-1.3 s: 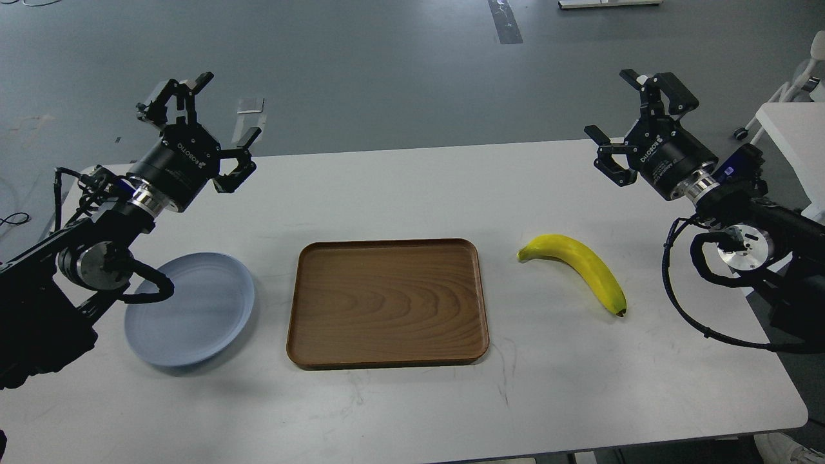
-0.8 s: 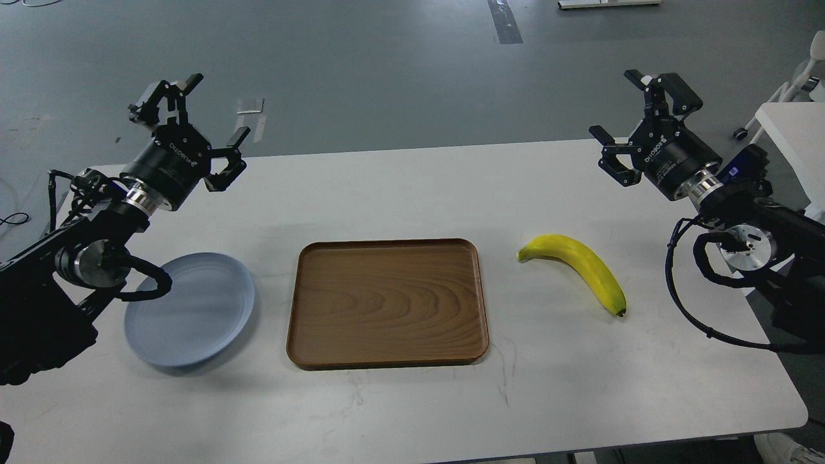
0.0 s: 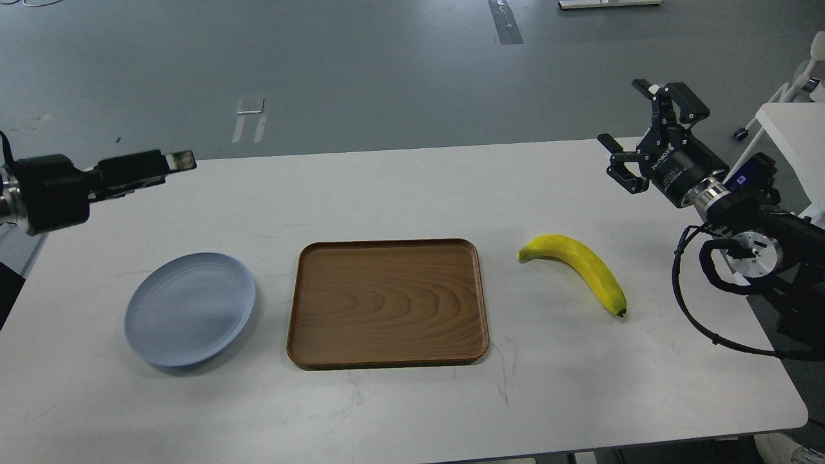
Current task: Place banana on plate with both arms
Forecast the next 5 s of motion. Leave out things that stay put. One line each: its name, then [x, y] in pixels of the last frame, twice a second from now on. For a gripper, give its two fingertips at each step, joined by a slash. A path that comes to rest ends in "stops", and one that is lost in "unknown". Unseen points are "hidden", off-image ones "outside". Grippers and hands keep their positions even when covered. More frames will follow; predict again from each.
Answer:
light blue plate: [190, 309] [191, 309] [193, 309] [195, 309] [236, 262] [338, 252] [403, 278] [406, 288] [409, 298] stops
robot's left gripper: [195, 153]/[168, 168] [146, 275]/[100, 270] [158, 289]/[126, 290] [151, 291]/[151, 291] [163, 248]/[163, 248] [322, 212]/[322, 212] [368, 241]/[368, 241] [380, 254]/[360, 245] [395, 182]/[361, 189] [186, 56]/[214, 109] [133, 67]/[178, 116]
robot's right gripper: [639, 77]/[604, 128] [638, 76]/[604, 127] [644, 74]/[609, 125] [646, 75]/[611, 126] [655, 74]/[619, 124] [701, 78]/[664, 127] [715, 77]/[678, 127] [715, 79]/[678, 129] [715, 81]/[678, 130] [698, 85]/[667, 135] [591, 164]/[623, 177]

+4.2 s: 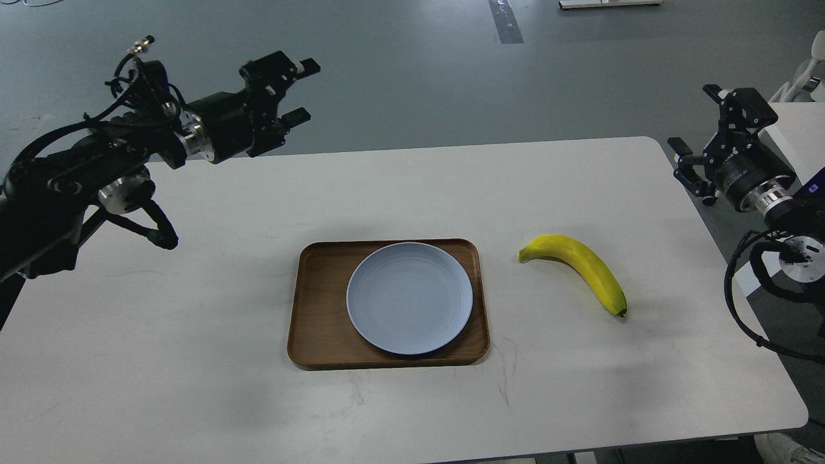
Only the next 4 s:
yellow banana: [577, 268] [577, 268] [577, 268] [577, 268] [576, 261] [543, 232] [438, 239] [425, 265] [415, 285]
robot's left gripper: [309, 54]/[306, 103] [138, 73]/[180, 123] [134, 66]/[179, 115] [136, 64]/[180, 114] [134, 61]/[179, 111] [130, 54]/[176, 105] [120, 49]/[167, 101] stops
robot's right gripper: [712, 83]/[676, 132] [645, 102]/[640, 150] [588, 211]/[628, 197] [565, 258]/[599, 232] [575, 264]/[577, 263] [557, 201]/[557, 201] [435, 236]/[435, 236] [417, 275]/[425, 267] [400, 268]/[432, 243]

